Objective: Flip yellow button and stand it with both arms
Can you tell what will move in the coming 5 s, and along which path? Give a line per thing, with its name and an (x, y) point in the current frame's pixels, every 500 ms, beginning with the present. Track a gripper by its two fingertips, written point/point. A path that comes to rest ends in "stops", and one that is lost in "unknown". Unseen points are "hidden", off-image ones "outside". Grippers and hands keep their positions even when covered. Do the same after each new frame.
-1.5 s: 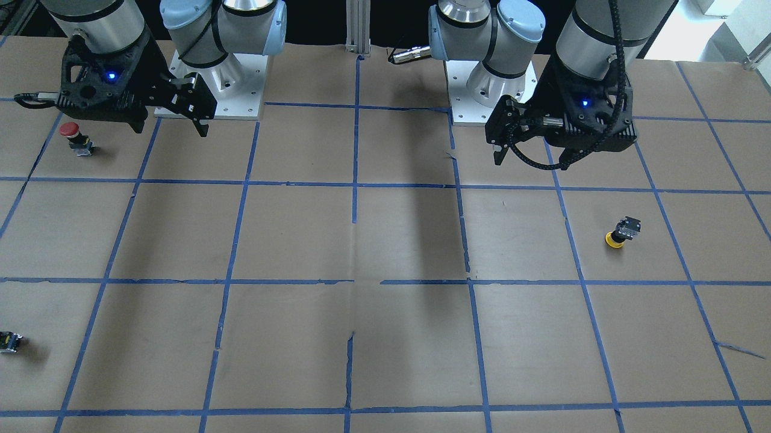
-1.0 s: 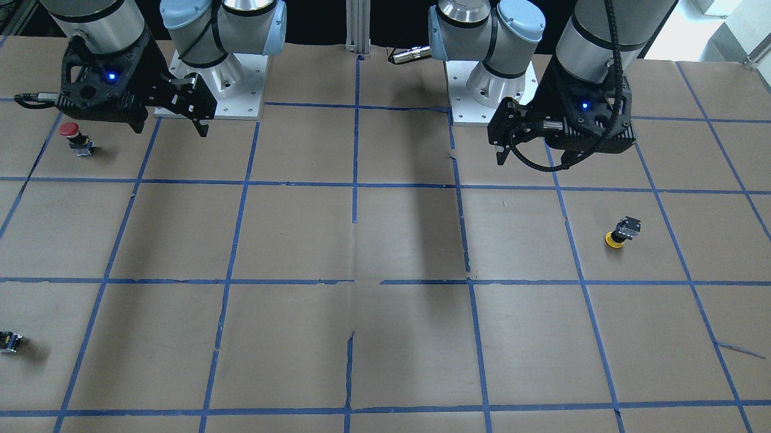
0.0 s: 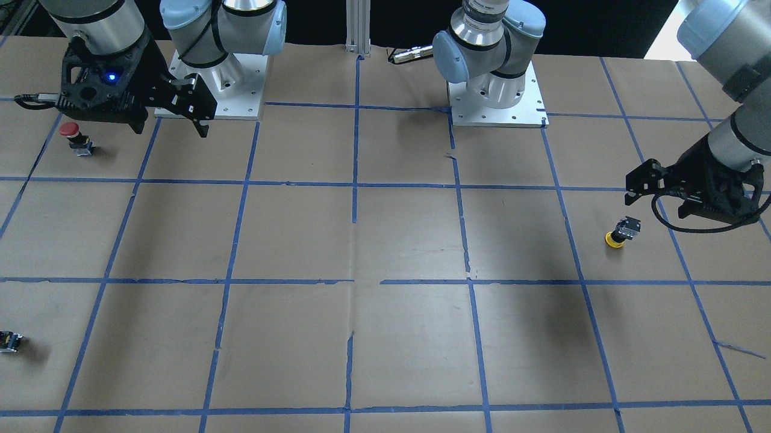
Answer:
yellow push button: (623, 232) (623, 232) (623, 232) (623, 232) (623, 232) (623, 232) (625, 233) (629, 234) (614, 226) (547, 195) (480, 164)
robot's left gripper: (675, 212)/(626, 201) (672, 217)/(628, 203) (658, 227)/(616, 211) (648, 232)/(610, 216) (646, 231)/(608, 218) (644, 233)/(606, 221) (641, 232)/(609, 222) (635, 232)/(618, 226) (642, 228)/(624, 220) (593, 203)/(578, 190) (496, 169)/(487, 149)
robot's right gripper: (202, 136)/(143, 132) (202, 136)/(143, 132) (200, 136)/(141, 133) (196, 140)/(137, 137) (198, 143)/(139, 139) (193, 140)/(134, 135) (190, 138)/(130, 136) (198, 135)/(138, 135) (211, 131)/(152, 133) (214, 131)/(154, 134) (202, 123)/(156, 113)

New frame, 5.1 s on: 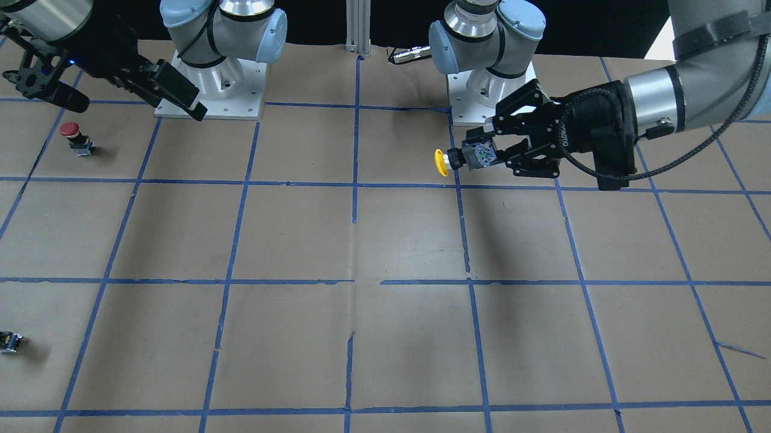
yellow push button: (466, 158) (426, 122) (386, 86) (359, 64) (345, 56) (340, 52) (340, 52) (339, 50) (339, 45) (320, 52) (294, 63)
robot's left gripper: (475, 162)/(467, 141) (407, 122)/(401, 95) (383, 85)/(376, 54) (360, 68)/(354, 38) (345, 62)/(341, 30) (345, 59)/(341, 26) (345, 59)/(341, 26) (345, 57)/(341, 24) (345, 56)/(341, 23) (345, 54)/(340, 19) (368, 80)/(357, 6)
robot's right gripper: (201, 118)/(162, 106) (222, 103)/(213, 75) (228, 103)/(241, 60) (220, 99)/(245, 46) (256, 89)/(274, 37) (274, 93)/(292, 38) (297, 100)/(312, 42) (309, 84)/(322, 28) (319, 76)/(327, 39) (321, 70)/(327, 46) (296, 83)/(304, 59)

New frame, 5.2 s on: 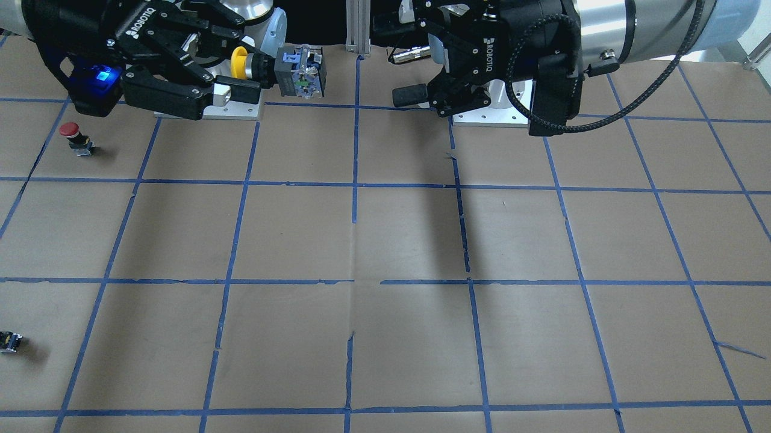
yellow push button: (282, 69) (252, 100) (222, 131) (169, 154) (96, 169) (61, 185) (51, 200) (42, 214) (44, 217) (46, 220) (47, 225)
robot's left gripper: (389, 98)/(371, 34) (445, 149)/(411, 110) (517, 200)/(467, 181) (550, 164)/(492, 150) (554, 160)/(497, 155) (554, 162)/(496, 158) (554, 161)/(497, 162) stops
robot's right gripper: (264, 100)/(275, 76) (244, 132)/(251, 115) (230, 155)/(224, 147) (180, 154)/(160, 155) (108, 169)/(87, 178) (61, 183)/(42, 197) (51, 195)/(36, 210) (53, 208)/(42, 224) (53, 210)/(43, 226) (57, 212)/(47, 227) (60, 212)/(49, 229)

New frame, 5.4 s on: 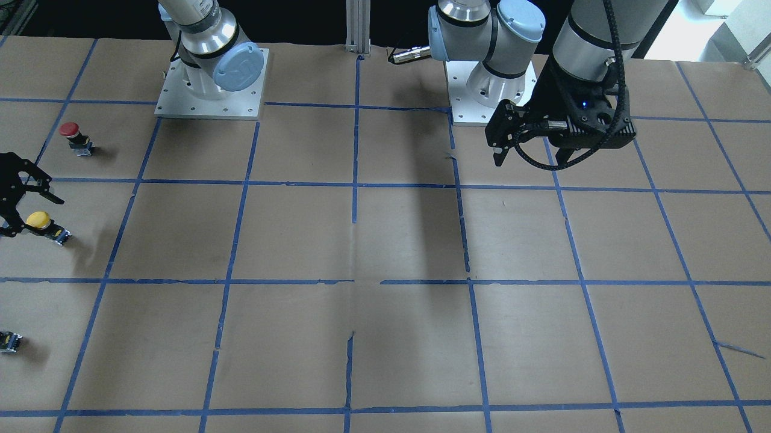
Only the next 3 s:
robot's left gripper: (556, 164)/(499, 164) (556, 164)/(499, 164) (558, 163)/(501, 163) (567, 162)/(508, 163) (573, 163)/(513, 164) (573, 166)/(512, 167) (559, 166)/(500, 166)
robot's right gripper: (60, 206)/(42, 234) (40, 203)/(13, 237) (19, 184)/outside (65, 142)/(9, 156) (106, 138)/(59, 128) (177, 130)/(126, 114) (213, 124)/(160, 113)

